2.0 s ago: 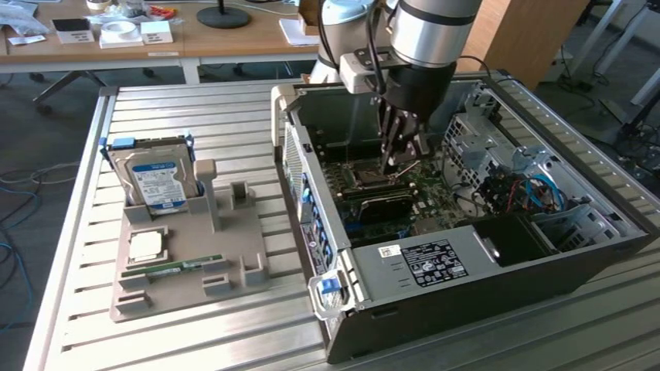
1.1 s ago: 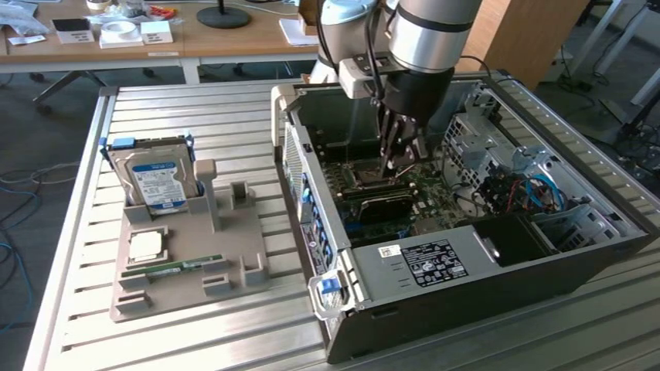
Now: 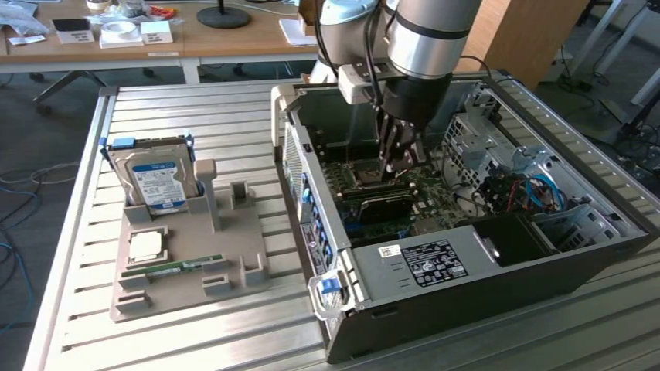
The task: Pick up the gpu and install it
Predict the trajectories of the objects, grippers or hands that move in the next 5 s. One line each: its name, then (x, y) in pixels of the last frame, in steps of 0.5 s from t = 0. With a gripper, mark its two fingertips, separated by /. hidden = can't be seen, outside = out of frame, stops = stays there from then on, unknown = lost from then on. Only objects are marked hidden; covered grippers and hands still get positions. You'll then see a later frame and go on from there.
gripper: (386, 177)/(386, 178) (385, 179)/(385, 179) (384, 183)/(384, 183) (382, 187)/(383, 188) (382, 187)/(382, 187) (380, 185)/(380, 185) (378, 186)/(378, 186) (378, 188)/(378, 188) stops

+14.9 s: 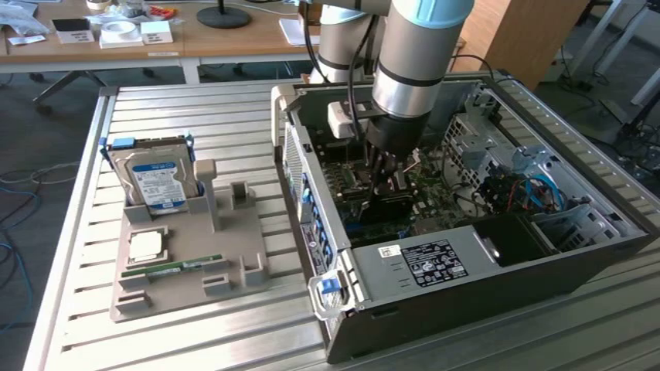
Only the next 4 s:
gripper: (374, 198)/(375, 198) (375, 196)/(375, 196) (376, 195)/(376, 195) (376, 194)/(376, 194) (378, 188)/(378, 188) (380, 179)/(380, 179) (383, 170)/(383, 170) (385, 162)/(385, 162) (386, 159)/(386, 159)

